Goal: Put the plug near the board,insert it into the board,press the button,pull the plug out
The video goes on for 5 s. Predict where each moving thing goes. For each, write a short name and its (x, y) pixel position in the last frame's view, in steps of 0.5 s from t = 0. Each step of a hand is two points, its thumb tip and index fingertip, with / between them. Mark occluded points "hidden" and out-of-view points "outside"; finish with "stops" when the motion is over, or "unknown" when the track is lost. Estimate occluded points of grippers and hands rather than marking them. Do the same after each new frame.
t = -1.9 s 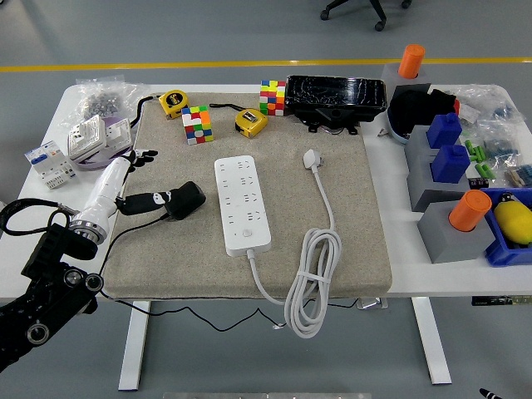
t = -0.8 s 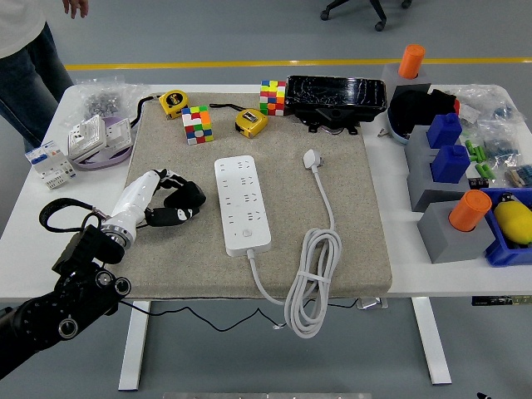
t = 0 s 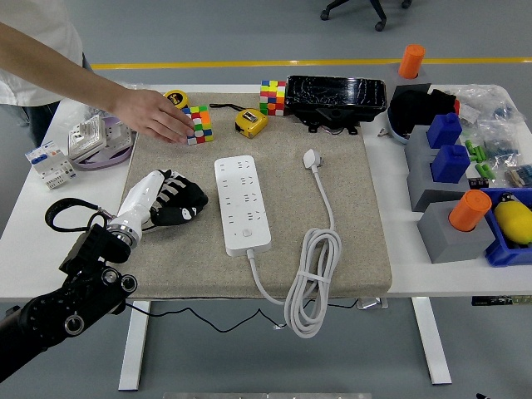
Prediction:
black power adapter plug: (188, 200) (195, 192) (218, 192) (218, 192) (217, 195) (218, 195) (214, 199) stops
left robot hand: (202, 208)/(190, 185) (208, 198)/(196, 171) (229, 200)/(219, 166) (227, 202)/(220, 165) (226, 205)/(221, 169) (227, 205)/(222, 168) (222, 207)/(218, 170) (219, 208)/(216, 171) (219, 209)/(215, 172) (218, 210)/(218, 169) (215, 207)/(218, 157)
human hand on the left: (177, 108)/(194, 125) (220, 122)/(230, 154) (229, 122)/(236, 160) (228, 121)/(236, 160) (228, 120)/(236, 159) (228, 120)/(236, 159) (228, 121)/(236, 160) (224, 120)/(231, 154) (106, 68)/(111, 86) (190, 66)/(196, 95) (251, 129)/(250, 165)

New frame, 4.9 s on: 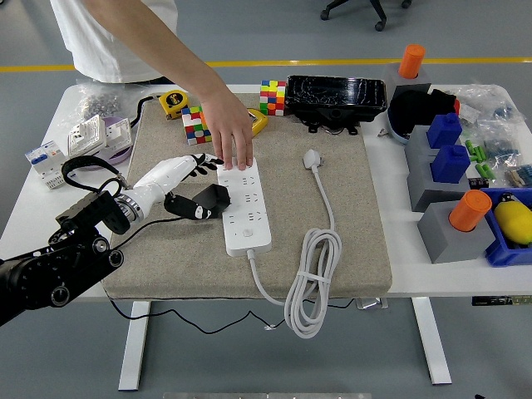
black power adapter plug: (211, 201) (211, 201) (211, 201) (211, 201) (211, 201) (211, 201) (211, 201) (213, 197) (215, 195) (223, 195) (222, 196)
left robot hand: (218, 214)/(224, 162) (205, 180)/(195, 137) (167, 146)/(151, 119) (154, 152)/(141, 132) (177, 194)/(165, 173) (200, 209)/(192, 189) (212, 214)/(205, 193) (230, 211)/(215, 188) (243, 206)/(230, 180) (254, 207)/(246, 185) (263, 209)/(255, 185)
human hand on the left: (250, 129)/(250, 165) (255, 132)/(250, 165) (256, 135)/(251, 165) (254, 137)/(251, 165) (254, 138)/(251, 165) (254, 139)/(251, 165) (254, 140)/(252, 165) (254, 141)/(253, 165) (260, 150)/(259, 170) (269, 162)/(275, 185) (270, 162)/(275, 185)

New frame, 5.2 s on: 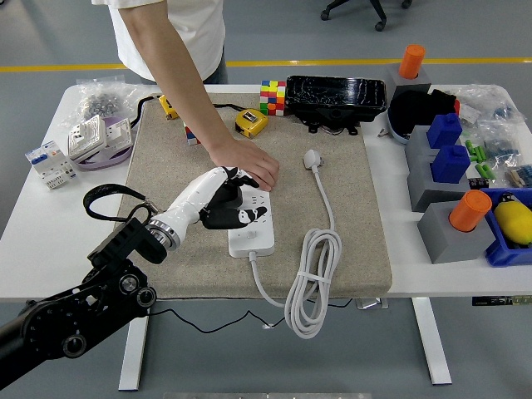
left robot hand: (267, 209)/(258, 185) (269, 207)/(262, 183) (242, 209)/(233, 180) (234, 249)/(228, 203) (237, 258)/(250, 221) (239, 264)/(254, 230) (238, 267)/(254, 234) (242, 256)/(253, 225) (255, 228)/(253, 203) (254, 221)/(250, 199) (254, 221)/(252, 199)
right robot hand: outside outside outside (482, 397)/(515, 397) (484, 395)/(515, 397) (485, 397)/(515, 397) (485, 397)/(515, 397) (484, 397)/(515, 397) (482, 397)/(515, 397) (481, 393)/(515, 397) (482, 386)/(515, 397)
human hand on the left: (270, 162)/(275, 185) (270, 162)/(275, 185) (271, 163)/(275, 185) (271, 163)/(275, 185) (273, 156)/(278, 181) (258, 136)/(268, 163) (261, 133)/(268, 163) (265, 132)/(267, 163) (269, 128)/(268, 162) stops

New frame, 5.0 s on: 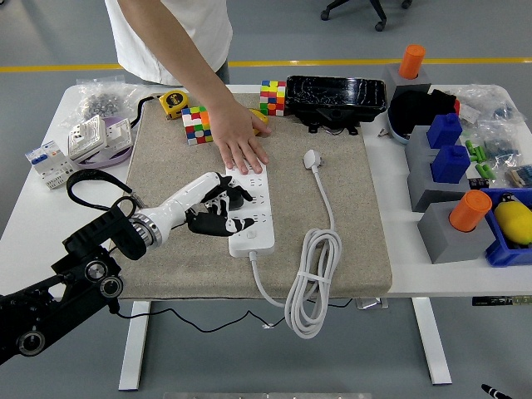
left robot hand: (254, 221)/(252, 199) (249, 251)/(258, 220) (246, 264)/(258, 232) (243, 265)/(256, 235) (247, 258)/(259, 226) (250, 221)/(256, 191) (248, 201)/(246, 166) (241, 204)/(236, 165) (231, 207)/(224, 170) (226, 208)/(218, 173) (222, 200)/(210, 164)

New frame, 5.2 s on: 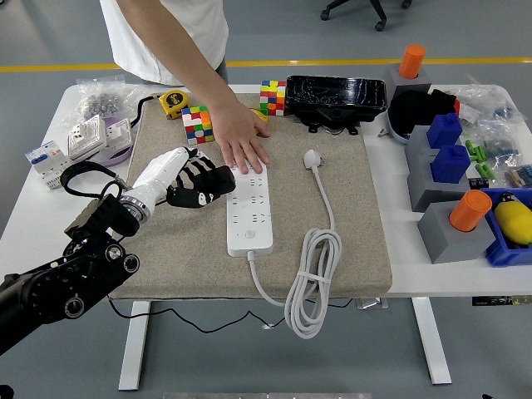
black power adapter plug: (215, 182) (191, 185) (182, 191) stops
left robot hand: (219, 195)/(206, 158) (197, 196)/(185, 163) (186, 203)/(177, 166) (181, 188)/(168, 143) (161, 152)/(144, 121) (143, 134)/(127, 115) (135, 131)/(120, 113) (133, 131)/(119, 113) (135, 131)/(120, 113) (137, 132)/(123, 114) (138, 132)/(125, 114)
right robot hand: (483, 395)/(515, 397) (482, 395)/(515, 397) (482, 395)/(515, 397) (482, 394)/(515, 397) (481, 391)/(515, 397) (480, 387)/(515, 397) stops
human hand on the left: (269, 136)/(268, 162) (238, 80)/(238, 101) (110, 21)/(106, 33) (26, 27)/(17, 34) outside outside outside outside outside outside outside

